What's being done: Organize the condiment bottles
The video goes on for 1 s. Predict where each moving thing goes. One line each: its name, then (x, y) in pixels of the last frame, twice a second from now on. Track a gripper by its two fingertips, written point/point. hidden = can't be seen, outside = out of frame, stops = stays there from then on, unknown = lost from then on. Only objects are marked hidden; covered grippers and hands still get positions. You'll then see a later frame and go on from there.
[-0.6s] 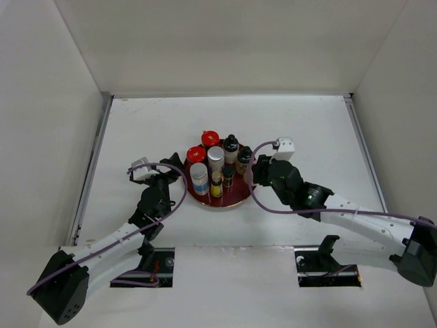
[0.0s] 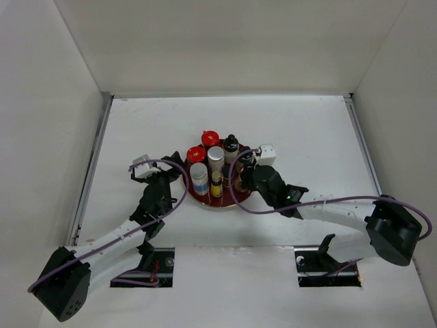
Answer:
robot's left gripper: (155, 162)/(176, 151) (155, 152)/(177, 139) (160, 149)/(182, 137)
robot's right gripper: (241, 174)/(252, 172) (240, 168)/(262, 165) (274, 155)/(294, 162)

